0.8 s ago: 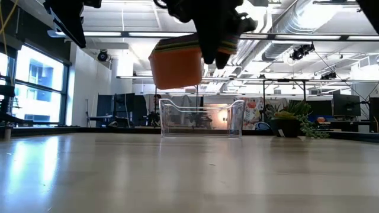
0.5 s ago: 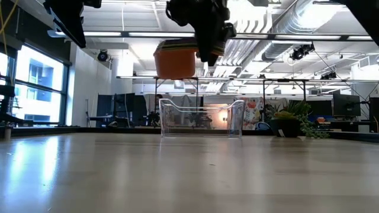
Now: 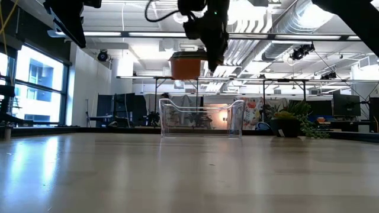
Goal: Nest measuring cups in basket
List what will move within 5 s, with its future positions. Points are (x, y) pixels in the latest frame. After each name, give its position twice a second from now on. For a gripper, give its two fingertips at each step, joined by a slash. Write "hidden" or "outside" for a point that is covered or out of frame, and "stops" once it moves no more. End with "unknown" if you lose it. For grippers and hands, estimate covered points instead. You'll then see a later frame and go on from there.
stack of nested measuring cups, orange outermost: (189, 64) (196, 76) (198, 101) (199, 117) (201, 121) stops
robot's right gripper: (211, 69)/(212, 71) (213, 81)/(214, 82) (215, 107)/(214, 109) (216, 120)/(216, 120) (217, 124)/(217, 124) (218, 124)/(218, 125) (218, 104)/(218, 106) (197, 47)/(198, 55) (174, 15)/(178, 28) (228, 24)/(228, 37) (279, 40)/(273, 52)

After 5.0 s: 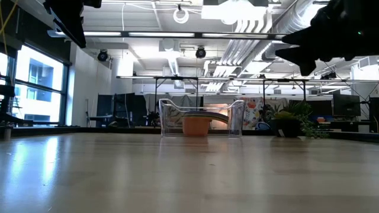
robot's left gripper: (84, 48)/(84, 45) (84, 48)/(84, 45) (84, 48)/(84, 45) (84, 47)/(84, 44) outside outside (91, 11)/(87, 7) (92, 45)/(87, 43) stops
robot's right gripper: (279, 40)/(273, 52) (296, 63)/(287, 73) (296, 67)/(288, 77) stops

